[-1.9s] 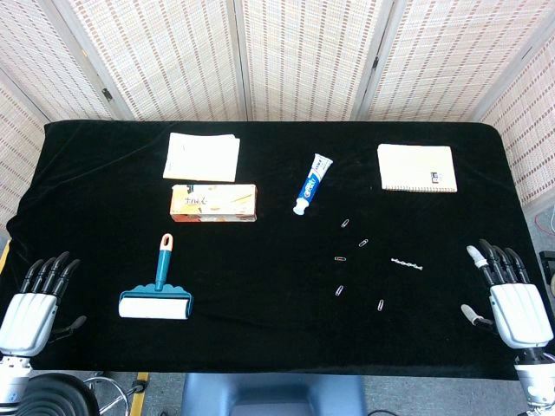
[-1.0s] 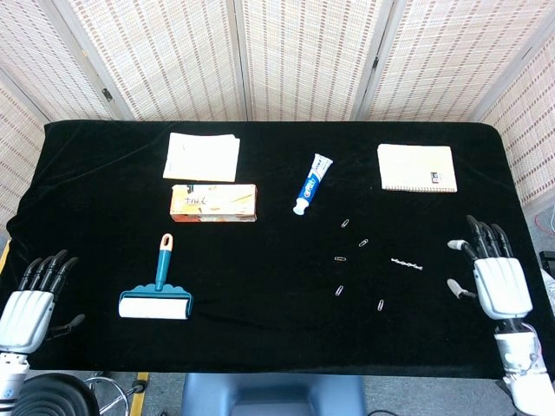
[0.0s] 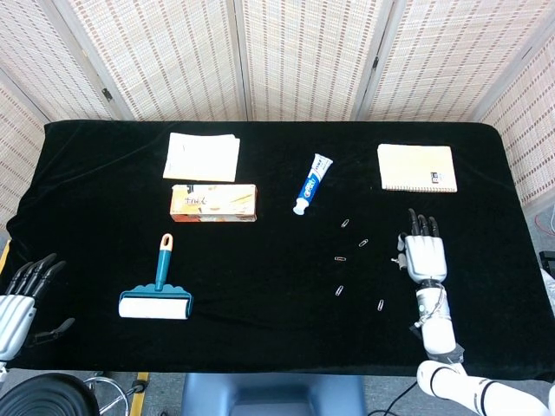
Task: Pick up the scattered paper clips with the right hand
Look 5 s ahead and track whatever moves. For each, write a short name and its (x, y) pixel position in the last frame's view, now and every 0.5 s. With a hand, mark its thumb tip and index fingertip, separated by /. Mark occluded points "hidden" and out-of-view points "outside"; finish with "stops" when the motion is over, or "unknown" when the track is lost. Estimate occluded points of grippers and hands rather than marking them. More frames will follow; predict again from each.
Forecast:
silver magnetic rod: (407, 263) (407, 263) (407, 263) (407, 263) (407, 263) (407, 264) (410, 262) (406, 254) (395, 245) (373, 237) (363, 239)
left hand: (74, 320)/(65, 263) (76, 320)/(68, 263) (74, 319)/(66, 262) (74, 318)/(66, 261) (74, 318)/(66, 262) (74, 318)/(66, 262) (74, 318)/(66, 262) (73, 317)/(65, 261) (74, 316)/(65, 261) (68, 316)/(57, 259) (64, 316)/(51, 259)
right hand: (401, 255)/(400, 249) (402, 264)/(401, 257) (396, 263)/(395, 254) (394, 264)/(392, 256) (394, 264)/(394, 258) (396, 264)/(394, 260) (398, 262)/(397, 258) (394, 254)/(393, 250) (381, 246)/(380, 241) (359, 237)/(358, 232) (350, 239)/(349, 234)

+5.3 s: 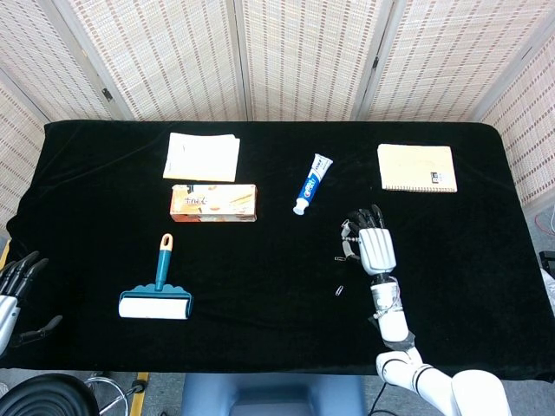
silver magnetic rod: (357, 240) (355, 233) (344, 225) (344, 231) (348, 249) (343, 260) (336, 257) (342, 262) (340, 281) (342, 283) (362, 273)
paper clip: (345, 223) (345, 223) (343, 222) (344, 229) (347, 247) (342, 257) (335, 254) (339, 260) (337, 280) stops
paper clip: (340, 258) (340, 258) (340, 258) (340, 258) (340, 258) (337, 257) (330, 255) (336, 261) (335, 280) stops
right hand: (344, 241)/(343, 236) (342, 234)/(341, 228) (330, 224)/(329, 219) (330, 230)/(329, 225) (335, 250)/(333, 245) (330, 261)/(329, 255) (323, 258)/(322, 252) (329, 265)/(327, 260) (327, 285)/(325, 280) (329, 289)/(327, 283) (349, 278)/(346, 272)

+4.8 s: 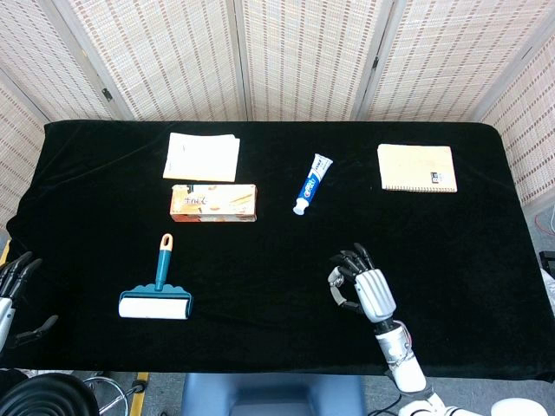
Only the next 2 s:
silver magnetic rod: (345, 281) (387, 261) (431, 264) (436, 271) (428, 275)
paper clip: (342, 280) hidden hidden hidden (440, 276)
paper clip: (339, 282) hidden hidden hidden (437, 278)
paper clip: (341, 283) hidden hidden hidden (440, 278)
left hand: (57, 316)/(42, 259) (60, 316)/(45, 260) (67, 316)/(55, 260) stops
right hand: (332, 286)/(330, 281) (373, 265)/(371, 259) (418, 265)/(416, 260) (424, 270)/(421, 264) (429, 280)/(430, 242)

